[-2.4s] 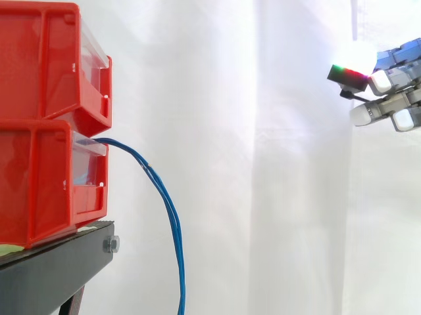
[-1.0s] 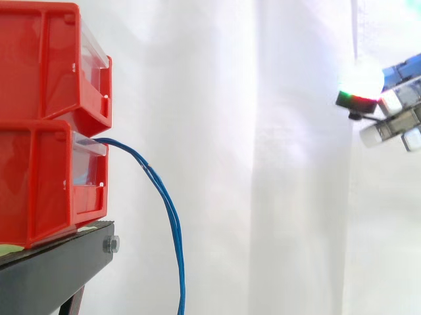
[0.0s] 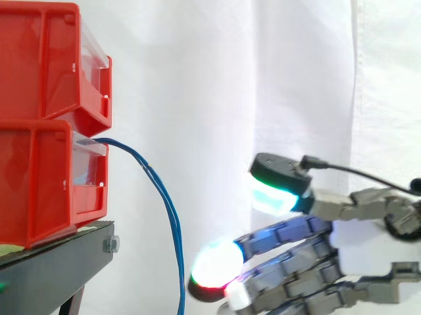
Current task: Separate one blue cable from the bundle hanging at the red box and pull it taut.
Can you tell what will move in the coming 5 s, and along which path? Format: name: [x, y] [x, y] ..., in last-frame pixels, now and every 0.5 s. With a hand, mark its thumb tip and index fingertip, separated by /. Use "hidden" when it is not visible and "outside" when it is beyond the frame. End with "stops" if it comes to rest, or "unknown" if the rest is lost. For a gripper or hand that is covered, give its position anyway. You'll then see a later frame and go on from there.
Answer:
blue cable with small tag: [167, 199] [166, 199] [165, 200] [164, 201] [171, 199] [177, 198] [187, 194] [205, 181] [224, 169] [239, 149] [229, 161]
blue cable: [165, 200] [164, 201] [162, 201] [161, 202] [168, 201] [175, 199] [184, 196] [205, 184] [225, 172] [241, 152] [232, 165]
blue cable: [166, 201] [166, 201] [165, 201] [165, 200] [172, 199] [179, 199] [188, 196] [207, 183] [225, 170] [240, 150] [231, 163]
five-fingered robot hand: [259, 199]/[205, 270] [235, 183]/[171, 263] [210, 166]/[136, 255] [186, 150]/[102, 248] [190, 153]/[110, 249] [195, 155]/[118, 249] [200, 153]/[130, 242] [208, 131]/[153, 208] [216, 108]/[177, 173] [222, 95]/[195, 146] [219, 117]/[197, 162]

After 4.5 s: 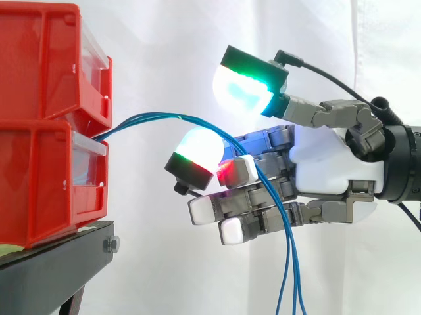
blue cable with small tag: [239, 149] [229, 161] [229, 162] [235, 159] [222, 176] [220, 177] [231, 156] [245, 146] [243, 143] [243, 144] [240, 142]
blue cable: [241, 152] [232, 165] [231, 165] [237, 163] [222, 179] [220, 180] [232, 158] [243, 146] stops
blue cable: [240, 150] [231, 163] [231, 163] [238, 161] [224, 176] [222, 178] [232, 157] [243, 144] stops
five-fingered robot hand: [222, 95]/[195, 146] [219, 117]/[197, 162] [216, 120]/[196, 161] [214, 117]/[191, 157] [207, 140]/[182, 181] [204, 144]/[183, 181] [207, 124]/[188, 151] [219, 117]/[200, 139] [228, 102]/[201, 138] [219, 110]/[203, 139] [219, 119]/[204, 142]

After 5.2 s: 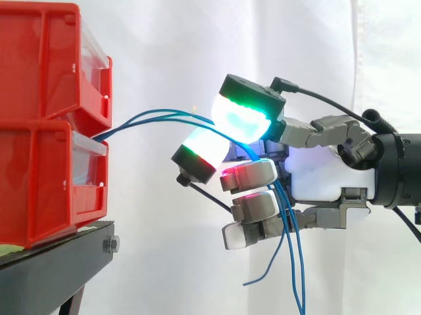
blue cable with small tag: [238, 140] [239, 145] [242, 154] [243, 152] [247, 142] [247, 141] [248, 141] [248, 140] [243, 137] [238, 132] [244, 143]
blue cable: [242, 146] [243, 151] [238, 151] [238, 149] [246, 143] [247, 143] [246, 141] [245, 141] [247, 144] [251, 150] [246, 151]
five-fingered robot hand: [221, 123]/[205, 143] [227, 125]/[204, 146] [218, 113]/[201, 149] [218, 120]/[205, 148] [224, 104]/[210, 142] [221, 114]/[213, 142] [222, 114]/[214, 140] [224, 116]/[215, 142] [231, 123]/[217, 142] [239, 130]/[219, 141] [228, 117]/[217, 148]

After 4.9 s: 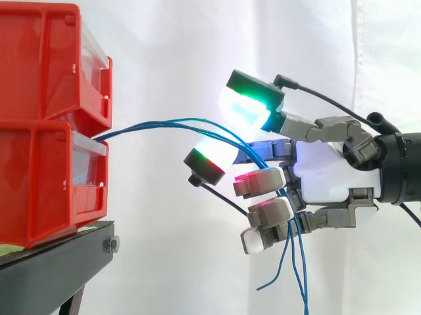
blue cable with small tag: [245, 143] [243, 143] [246, 147] [251, 154] [251, 163] [246, 167] [245, 169] [250, 167] [253, 163] stops
blue cable: [246, 151] [247, 150] [233, 160] [202, 183] [190, 191] [186, 192] stops
blue cable: [245, 148] [245, 148] [230, 161] [195, 190] [179, 198] stops
five-fingered robot hand: [228, 115]/[216, 147] [225, 127]/[220, 150] [225, 129]/[221, 152] [227, 132]/[222, 152] [230, 145]/[226, 164] [230, 151]/[227, 175] [230, 153]/[228, 178] [229, 151]/[229, 172] [231, 144]/[231, 167] stops

